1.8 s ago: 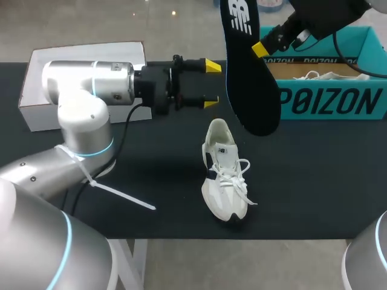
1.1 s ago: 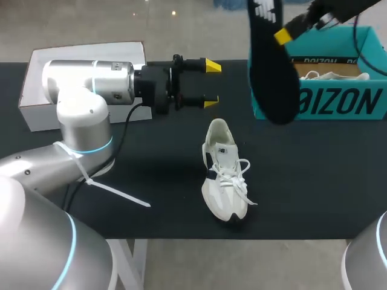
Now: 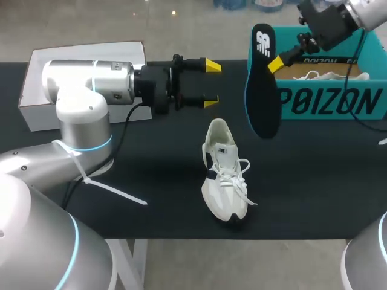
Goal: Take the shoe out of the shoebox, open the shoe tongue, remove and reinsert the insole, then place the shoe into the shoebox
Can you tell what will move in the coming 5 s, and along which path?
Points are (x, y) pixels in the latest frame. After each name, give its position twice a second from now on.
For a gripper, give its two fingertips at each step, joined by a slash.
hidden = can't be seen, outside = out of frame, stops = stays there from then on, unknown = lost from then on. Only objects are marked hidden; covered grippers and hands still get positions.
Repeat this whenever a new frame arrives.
black and blue insole: (263, 83) (235, 84) (231, 86) (231, 85) (232, 85) (224, 91) (226, 92) (228, 93) (229, 95) (229, 96) (235, 89)
left gripper: (222, 70)/(219, 100) (222, 70)/(219, 100) (227, 68)/(220, 98) (228, 75)/(224, 91) (229, 81)/(227, 84) (221, 85)/(221, 88) (223, 85)/(223, 88) (225, 86)/(225, 89) (226, 87)/(226, 90) (227, 88)/(226, 91) (234, 84)/(230, 90)
right gripper: (270, 69)/(270, 72) (239, 70)/(241, 72) (233, 71)/(234, 74) (232, 72)/(234, 75) (232, 73)/(233, 76) (247, 70)/(255, 73) (274, 62)/(286, 53) (302, 54)/(317, 32) (307, 50)/(325, 26) stops

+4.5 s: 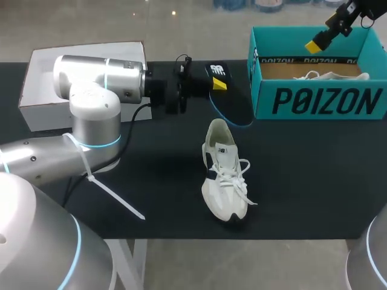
black and blue insole: (229, 96) (235, 89) (225, 73) (220, 66) stops
left gripper: (227, 88)/(226, 91) (234, 84)/(230, 90) (227, 76)/(226, 80) (222, 73)/(223, 75) (221, 69)/(222, 70) (221, 65)/(222, 66) (220, 65)/(221, 64) stops
right gripper: (308, 50)/(326, 25) (308, 50)/(326, 25) (308, 50)/(326, 25) (308, 50)/(326, 25) (308, 50)/(326, 25) (308, 50)/(326, 25) (308, 50)/(326, 25) (308, 50)/(325, 25) (307, 51)/(325, 26) (294, 53)/(313, 24) (293, 53)/(312, 22)

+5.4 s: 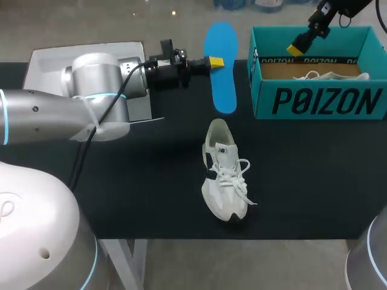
black and blue insole: (221, 66) (222, 68) (220, 71) (219, 74) (217, 76) (216, 77) (214, 77) (213, 77) (213, 76) (215, 83) (217, 93)
left gripper: (223, 63)/(224, 62) (223, 65)/(225, 64) (221, 72)/(222, 71) (220, 78)/(221, 78) (218, 81)/(220, 82) (217, 86)/(218, 87) (214, 86)/(214, 88) (213, 85)/(213, 88) (213, 84)/(213, 87) (215, 87)/(215, 89) (217, 90)/(216, 93)

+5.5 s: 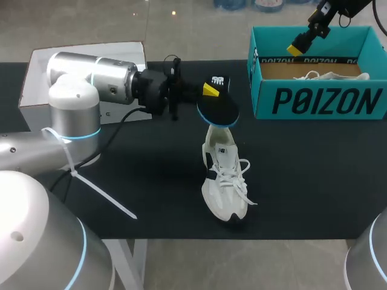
black and blue insole: (218, 102) (219, 100) (219, 99) (217, 90) (216, 79) (215, 76) stops
left gripper: (219, 94)/(218, 97) (220, 94)/(219, 96) (221, 94)/(220, 96) (219, 85)/(218, 87) (216, 74)/(216, 76) (215, 71)/(215, 72) stops
right gripper: (290, 53)/(309, 22) (290, 53)/(309, 22) (290, 53)/(309, 22) (290, 53)/(309, 22) (290, 53)/(309, 22) (289, 53)/(308, 24) (290, 54)/(304, 40) (286, 65)/(296, 59) (267, 71)/(276, 65) (246, 75)/(256, 68) (224, 80)/(236, 72)

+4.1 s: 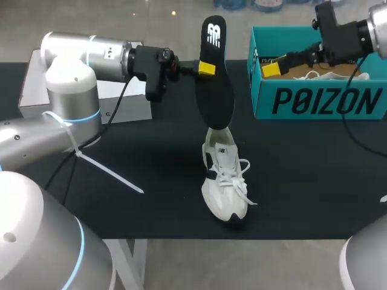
black and blue insole: (215, 75) (215, 75) (215, 75) (214, 75) (214, 76) (215, 76) (219, 72) (224, 69) (227, 68) stops
left gripper: (215, 70)/(215, 72) (215, 70)/(215, 72) (215, 70)/(215, 72) (215, 70)/(215, 72) (215, 70)/(215, 72) (212, 72)/(211, 75) (196, 76)/(198, 90) (180, 81)/(185, 104) (171, 84)/(177, 113) (167, 83)/(171, 115) (160, 88)/(160, 128)
right gripper: (263, 72)/(272, 65) (241, 76)/(252, 69) (222, 80)/(235, 73) (217, 82)/(227, 77) (215, 80)/(217, 79) (217, 79)/(219, 79) (222, 77)/(223, 78) (226, 75)/(228, 76) stops

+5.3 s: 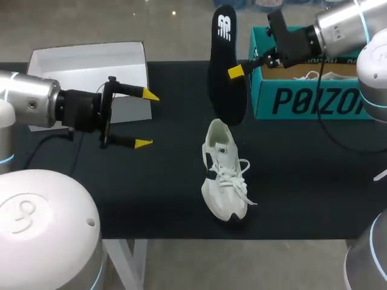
black and blue insole: (227, 68) (227, 68) (227, 68) (228, 69) (232, 71) (227, 81) (222, 94) (220, 106) (221, 117) (220, 129) (219, 137)
left gripper: (160, 100)/(153, 141) (144, 98)/(133, 139) (142, 102)/(131, 138) (138, 109)/(131, 141) stops
right gripper: (229, 74)/(230, 76) (229, 74)/(230, 76) (229, 74)/(230, 76) (231, 75)/(232, 76) (234, 77)/(235, 78) (230, 86)/(231, 87) (224, 98)/(226, 99) (222, 110)/(223, 111) (223, 122)/(224, 124) (222, 136)/(223, 138) (218, 147)/(220, 148)

